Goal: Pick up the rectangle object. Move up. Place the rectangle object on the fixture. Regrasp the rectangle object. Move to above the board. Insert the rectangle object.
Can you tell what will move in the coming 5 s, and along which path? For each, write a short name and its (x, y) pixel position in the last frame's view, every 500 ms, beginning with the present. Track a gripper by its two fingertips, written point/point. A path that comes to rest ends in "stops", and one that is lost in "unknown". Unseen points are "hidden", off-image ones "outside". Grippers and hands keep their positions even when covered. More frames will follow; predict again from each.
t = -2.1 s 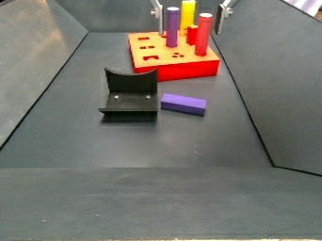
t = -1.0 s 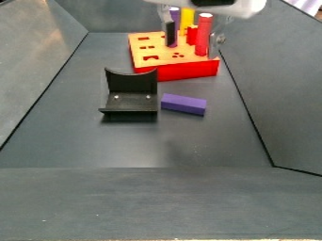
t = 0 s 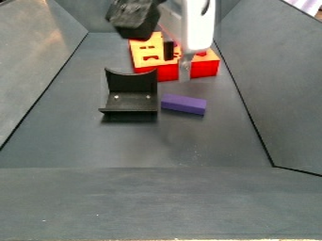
purple rectangular block: (184, 104) (184, 104) (184, 104) (184, 104) (184, 104) (184, 104) (185, 101) (186, 98) (188, 87) (190, 71) (193, 46)
gripper: (169, 61)/(182, 79) (172, 70)/(172, 89) (186, 82)/(182, 101) (186, 89)/(181, 108) (190, 93)/(184, 112) (189, 98)/(186, 109) (189, 100)/(186, 108) (191, 98)/(189, 107) (192, 86)/(190, 94) (194, 70)/(191, 78) (197, 46)/(195, 53)

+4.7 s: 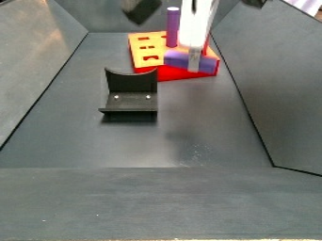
purple rectangular block: (191, 62) (195, 35) (184, 11) (167, 13) (150, 15) (132, 17) (125, 23) (128, 23) (131, 26) (132, 45) (131, 73)
gripper: (195, 62)/(192, 70) (199, 36)/(197, 43) (188, 14)/(189, 20) (165, 0)/(171, 5) outside/(156, 3) (128, 16)/(144, 23) (117, 21)/(135, 27) (118, 21)/(138, 23) (119, 21)/(139, 22) (123, 44)/(141, 43) (122, 73)/(138, 73)

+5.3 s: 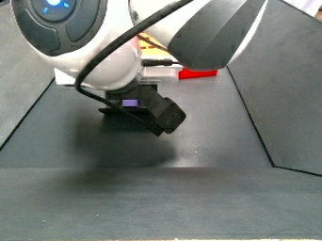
gripper: (122, 82)/(138, 82) (109, 70)/(146, 69) (104, 43)/(144, 42) (104, 12)/(145, 9) (106, 8)/(147, 4) (105, 11)/(147, 5) (105, 11)/(148, 6) (105, 8)/(149, 6) (104, 6)/(150, 4) (109, 27)/(152, 24) (114, 57)/(153, 53)

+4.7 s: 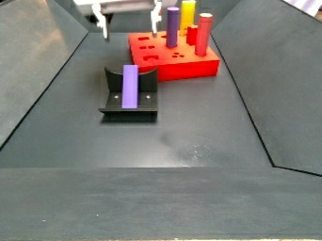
purple rectangular block: (130, 87) (130, 87) (127, 79) (124, 71) (112, 44) (99, 13) hidden hidden hidden hidden hidden
gripper: (111, 41)/(153, 37) (114, 68)/(152, 64) (115, 82)/(151, 79) (119, 74)/(135, 73) (103, 42)/(123, 42) (90, 5)/(112, 6) outside outside outside outside outside

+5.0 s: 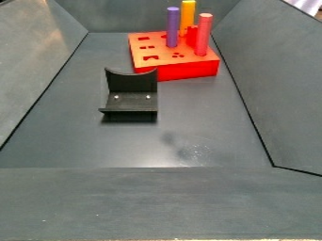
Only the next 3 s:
purple rectangular block: hidden hidden (147, 2) (142, 12) (140, 19) (143, 25) (144, 30)
gripper: outside outside outside (135, 9)/(147, 8) (133, 16)/(145, 15) (136, 20)/(148, 19) (138, 31)/(149, 30)

